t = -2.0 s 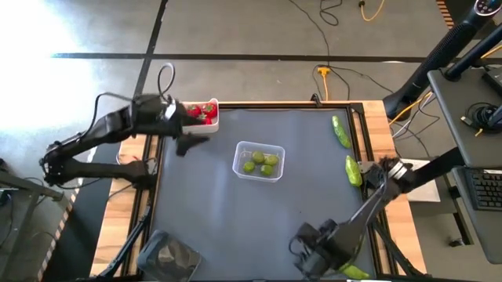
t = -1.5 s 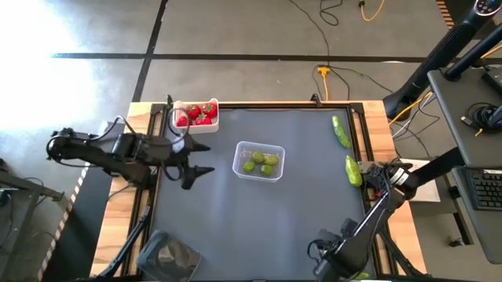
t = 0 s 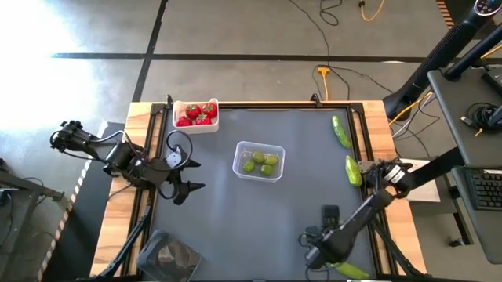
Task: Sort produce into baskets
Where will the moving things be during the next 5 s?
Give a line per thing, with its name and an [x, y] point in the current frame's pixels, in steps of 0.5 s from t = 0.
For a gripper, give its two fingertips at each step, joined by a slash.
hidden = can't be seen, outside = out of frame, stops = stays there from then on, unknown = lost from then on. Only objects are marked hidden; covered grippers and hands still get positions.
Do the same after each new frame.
dark green cucumber: hidden [277, 222] [258, 221] [253, 215] [257, 211] [257, 214] [256, 213] [251, 216] [206, 236] [172, 257] [182, 250]
robot's left gripper: [201, 167]/[205, 185] [201, 164]/[204, 184] [205, 168]/[210, 187] [226, 180]/[228, 201] [246, 201]/[245, 222] [254, 212]/[250, 233] [257, 208]/[255, 227] [251, 215]/[251, 224] [198, 231]/[195, 240] [165, 248]/[159, 258] [186, 244]/[182, 253]
robot's right gripper: [331, 235]/[331, 226] [277, 224]/[279, 215] [258, 225]/[260, 215] [258, 228]/[263, 213] [279, 228]/[288, 213] [287, 230]/[297, 215] [283, 233]/[294, 220] [282, 233]/[293, 220] [278, 224]/[287, 208] [275, 212]/[285, 197] [280, 224]/[289, 209]

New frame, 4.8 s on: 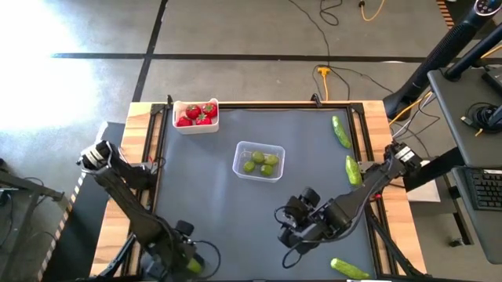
dark green cucumber: [182, 259] [182, 236] [180, 230] stops
light green cucumber: [350, 269] [350, 269] [350, 269] [350, 269] [350, 269] hidden hidden hidden [270, 213] [262, 214] [261, 215]
dark grey plastic basket: [171, 263] [184, 251] [177, 242] [172, 235] stops
robot's left gripper: [180, 253]/[175, 263] [178, 232]/[176, 241] [169, 223]/[168, 235] [193, 217]/[192, 231] [233, 217]/[232, 230] [238, 214]/[238, 226] [235, 205]/[234, 218] [224, 203]/[224, 215] [220, 206]/[220, 218] [226, 197]/[225, 213] [248, 205]/[247, 221]
robot's right gripper: [279, 221]/[288, 206] [280, 224]/[290, 210] [280, 224]/[290, 210] [291, 237]/[299, 222] [338, 278]/[346, 262] outside/[350, 262] [335, 260]/[338, 251] [290, 217]/[292, 210] [260, 214]/[263, 206] [257, 220]/[261, 205] [277, 233]/[285, 216]

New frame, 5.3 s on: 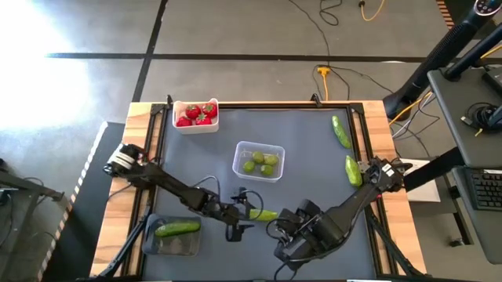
light green cucumber: [261, 215] [257, 213] [229, 219] [176, 239] [174, 245] stops
slender green cucumber: [341, 132] [341, 132] [341, 132] [341, 132] [341, 132] [341, 132] [341, 132] [341, 133] [340, 133] [307, 161] [304, 216]
robot's left gripper: [256, 209]/[255, 224] [262, 209]/[262, 218] [227, 215]/[226, 222] [173, 237]/[171, 244] [174, 240]/[172, 250] [183, 236]/[178, 248] [213, 173]/[213, 185] [224, 121]/[227, 131] [216, 117]/[219, 127] [203, 131]/[204, 142] [203, 156]/[202, 167]
robot's right gripper: [281, 237]/[291, 221] [281, 237]/[290, 222] [282, 231]/[288, 214] [284, 219]/[292, 205] [291, 198]/[305, 184] [313, 135]/[331, 130] [326, 120]/[341, 117] [330, 129]/[343, 126] [334, 129]/[339, 127] [299, 154]/[305, 152] [294, 215]/[299, 210]

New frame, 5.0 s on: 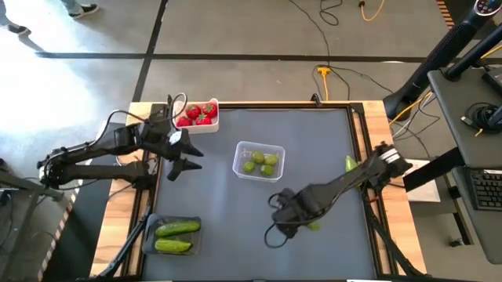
slender green cucumber: [304, 216] [278, 214] [270, 213] [265, 211] [265, 212] [265, 212] [262, 211] [224, 206] [186, 203] [177, 209] [177, 221]
robot's left gripper: [203, 156]/[202, 167] [199, 181]/[199, 189] [209, 194]/[210, 204] [232, 201]/[228, 220] [256, 209]/[249, 226] [261, 204]/[255, 218] [257, 210]/[255, 215] [220, 202]/[218, 208] [172, 202]/[171, 209] [166, 203]/[165, 209] [168, 212]/[166, 219]
robot's right gripper: [294, 215]/[299, 210] [269, 214]/[273, 208] [253, 216]/[262, 206] [267, 246]/[279, 230] [282, 261]/[298, 250] [290, 271]/[307, 263] [292, 269]/[308, 258] [293, 257]/[306, 242] [282, 243]/[294, 226] [283, 239]/[295, 221] [291, 222]/[304, 206]

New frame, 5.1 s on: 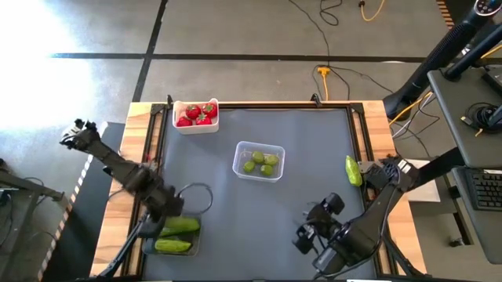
slender green cucumber: [177, 223] [175, 234] stops
thick light green cucumber: [353, 171] [353, 171] [353, 171] [353, 171] [353, 171] [352, 171] [342, 173] [313, 192] [274, 222] [259, 224] [250, 219]
robot's left gripper: [165, 221]/[162, 228] [165, 233]/[163, 242] [173, 226]/[171, 242] [228, 167]/[229, 183] [236, 142]/[238, 158] [228, 121]/[231, 137] [202, 133]/[203, 148] [201, 161]/[204, 174] [204, 196]/[202, 211] [202, 201]/[199, 217] [229, 202]/[225, 221]
robot's right gripper: [294, 219]/[307, 204] [302, 216]/[316, 202] [307, 211]/[324, 199] [330, 180]/[346, 170] [342, 167]/[358, 159] [346, 170]/[358, 163] [341, 174]/[348, 169] [311, 193]/[317, 188] [271, 228]/[275, 220] [238, 217]/[244, 205] [248, 233]/[257, 215]

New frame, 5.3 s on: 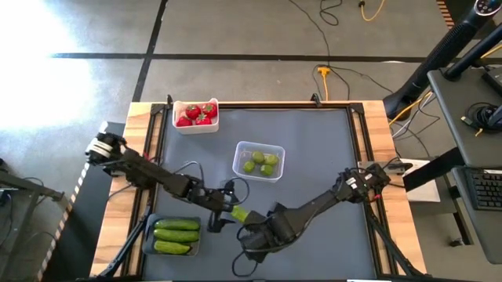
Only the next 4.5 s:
thick light green cucumber: [244, 216] [245, 217] [225, 213] [177, 216] [173, 227] [175, 233] stops
robot's left gripper: [240, 204]/[236, 222] [243, 208]/[239, 224] [229, 205]/[227, 213] [168, 215]/[166, 223] [166, 223]/[164, 236] [164, 226]/[157, 242] [199, 172]/[200, 190] [180, 124]/[191, 138] [192, 116]/[206, 124] [217, 133]/[230, 135]
robot's right gripper: [257, 241]/[267, 224] [264, 249]/[275, 232] [271, 234]/[280, 216] [259, 199]/[268, 182] [259, 194]/[268, 177] [264, 187]/[274, 169] [252, 193]/[255, 170] [262, 170]/[261, 149] [300, 146]/[304, 128] [307, 151]/[312, 139]

